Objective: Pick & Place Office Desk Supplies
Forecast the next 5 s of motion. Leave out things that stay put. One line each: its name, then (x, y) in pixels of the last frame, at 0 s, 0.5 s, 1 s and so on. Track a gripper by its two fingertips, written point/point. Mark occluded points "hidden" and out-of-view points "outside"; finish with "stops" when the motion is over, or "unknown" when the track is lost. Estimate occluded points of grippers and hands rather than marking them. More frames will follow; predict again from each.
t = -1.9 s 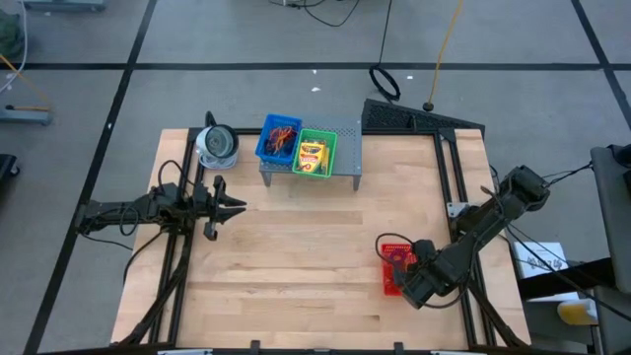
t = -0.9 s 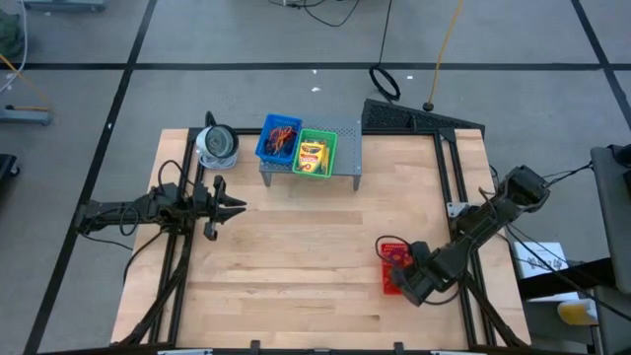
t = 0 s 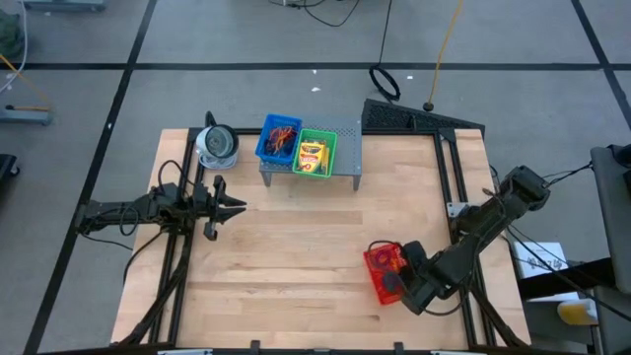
red plastic basket: (389, 273) (377, 239) (373, 202) (369, 166) (367, 148) (357, 146) (352, 144) stops
robot's right gripper: (405, 271)/(405, 271) (394, 238)/(394, 238) (382, 194)/(382, 194) (382, 166)/(382, 166) (382, 157)/(382, 157) (368, 158)/(368, 158) (364, 156)/(364, 156) stops

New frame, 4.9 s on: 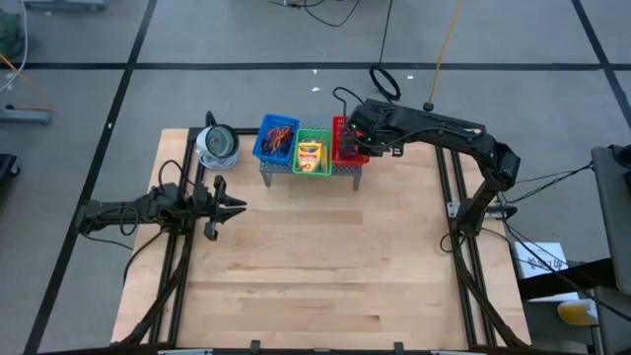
robot's right gripper: (362, 151)/(364, 152) (362, 150)/(365, 151) (361, 150)/(365, 150) (359, 149)/(364, 149) (359, 149)/(364, 149) (363, 147)/(368, 148) (364, 144)/(369, 145) (365, 142)/(370, 142) (366, 126)/(372, 127) (364, 147)/(366, 142) (388, 205)/(388, 199)

